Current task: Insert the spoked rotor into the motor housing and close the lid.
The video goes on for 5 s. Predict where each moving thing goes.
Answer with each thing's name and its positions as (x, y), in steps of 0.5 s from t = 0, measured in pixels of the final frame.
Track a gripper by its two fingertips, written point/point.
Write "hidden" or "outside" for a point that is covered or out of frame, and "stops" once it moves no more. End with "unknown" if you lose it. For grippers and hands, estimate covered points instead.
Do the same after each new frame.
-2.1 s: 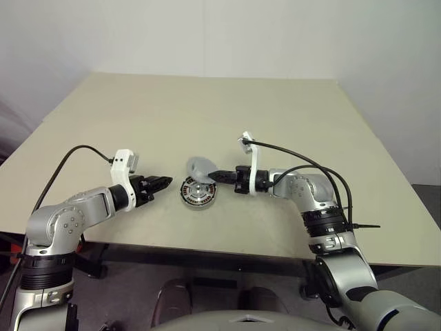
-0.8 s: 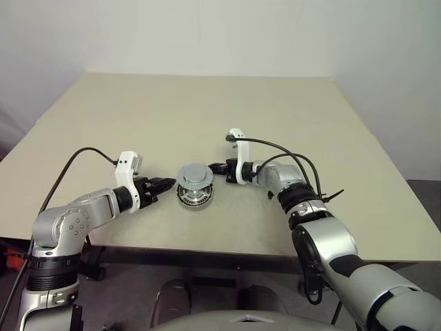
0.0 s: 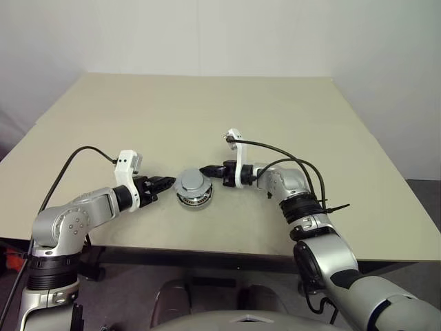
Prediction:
round grey lid: (192, 183) (196, 184) (197, 184) (196, 184) (196, 184) (195, 185) (195, 184) (197, 185) stops
left gripper: (176, 179)/(173, 183) (174, 179)/(170, 183) (158, 185)/(155, 189) (159, 192)/(163, 194) (158, 195)/(162, 197) stops
right gripper: (199, 170)/(203, 172) (207, 179)/(211, 181) (204, 165)/(208, 167) (192, 183)/(204, 165) (187, 189)/(200, 169) (185, 190)/(196, 171) (184, 190)/(194, 171) (187, 191)/(197, 172) (191, 195)/(198, 175) stops

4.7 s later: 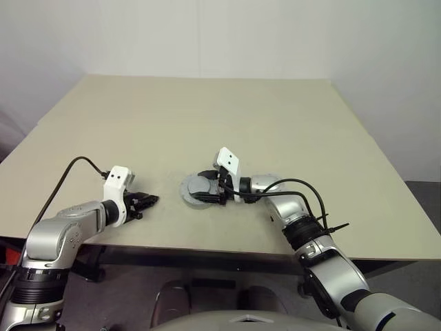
left gripper: (155, 196)/(159, 198) (155, 196)/(158, 198) (157, 196)/(161, 198) (158, 196)/(162, 198) (159, 195)/(163, 197) (159, 195)/(163, 197) (159, 195)/(163, 197) (159, 195)/(163, 197) (158, 195)/(163, 197) (158, 195)/(162, 197) (167, 189)/(170, 191)
right gripper: (190, 194)/(197, 174) (190, 194)/(196, 174) (191, 194)/(198, 174) (190, 194)/(197, 173) (191, 189)/(199, 169) (194, 191)/(201, 172) (194, 192)/(201, 172) (195, 194)/(201, 173) (197, 195)/(203, 174) stops

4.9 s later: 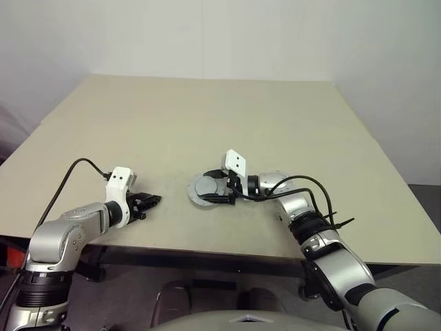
left gripper: (158, 195)/(162, 197) (204, 164)/(201, 168) (204, 173)/(201, 177) (204, 182)/(201, 186) (205, 189)/(201, 192) stops
right gripper: (198, 197)/(203, 174) (200, 198)/(204, 176) (200, 198)/(204, 176) (200, 198)/(204, 177) (200, 199)/(204, 177) (200, 199)/(204, 177) (201, 197)/(206, 174) (203, 194)/(208, 170) (210, 185)/(216, 168) (227, 175)/(232, 178) (217, 181)/(222, 187)

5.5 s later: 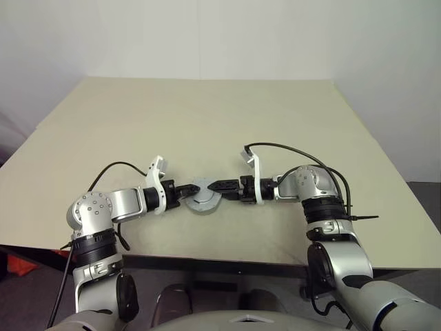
round grey lid: (203, 194) (198, 195) (195, 194) (195, 193) (195, 191) (195, 189) (193, 186) (190, 178) (197, 144) (194, 134) (189, 122)
round metal motor housing: (203, 198) (198, 199) (196, 199) (196, 197) (197, 195) (197, 193) (195, 191) (192, 182) (198, 149) (195, 140) (190, 129)
left gripper: (201, 188)/(197, 191) (198, 186)/(195, 189) (196, 184)/(193, 187) (194, 182)/(191, 185) (193, 180)/(189, 184) (192, 180)/(189, 184) (193, 177)/(189, 181) (187, 161)/(183, 167) (174, 152)/(170, 161) (166, 143)/(163, 157) (173, 135)/(175, 151)
right gripper: (207, 187)/(213, 197) (200, 189)/(206, 199) (198, 188)/(205, 198) (199, 184)/(205, 194) (200, 180)/(206, 188) (201, 178)/(206, 185) (200, 175)/(205, 182) (198, 167)/(203, 176) (207, 137)/(208, 146) (206, 128)/(207, 139) (203, 117)/(204, 130)

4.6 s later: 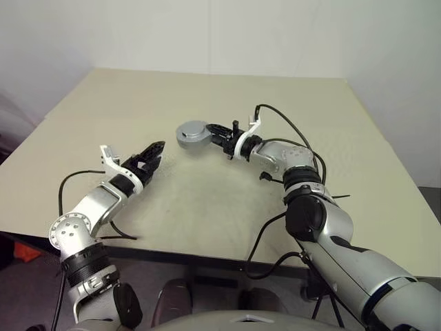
round grey lid: (194, 132) (188, 120) (183, 132) (179, 134) (181, 136) (181, 136) (170, 140) (137, 152) (135, 158) (132, 160) (129, 161)
round metal motor housing: (194, 138) (189, 127) (183, 139) (180, 140) (181, 141) (181, 141) (171, 146) (138, 157) (136, 162) (133, 164) (130, 166)
left gripper: (165, 141)/(161, 157) (176, 133)/(178, 150) (177, 133)/(178, 154) (179, 130)/(180, 153) (185, 130)/(184, 149) (185, 130)/(184, 149) (174, 134)/(173, 153) (138, 143)/(140, 161) (134, 142)/(136, 165) (126, 144)/(129, 168) (117, 147)/(121, 170)
right gripper: (205, 126)/(207, 138) (202, 114)/(203, 128) (195, 126)/(197, 139) (192, 127)/(195, 140) (193, 128)/(196, 141) (193, 126)/(196, 141) (201, 112)/(206, 130) (204, 115)/(209, 132) (203, 116)/(208, 132) (204, 118)/(209, 134) (204, 121)/(210, 138)

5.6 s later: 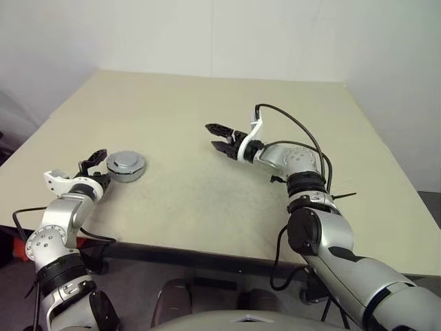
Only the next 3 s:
left gripper: (106, 150)/(112, 173) (105, 145)/(110, 168) (116, 141)/(125, 161) (145, 141)/(168, 153) (164, 142)/(195, 149) (162, 146)/(194, 154) (161, 149)/(193, 157)
right gripper: (205, 126)/(211, 142) (205, 126)/(211, 141) (212, 129)/(220, 140) (231, 138)/(242, 135) (244, 144)/(257, 133) stops

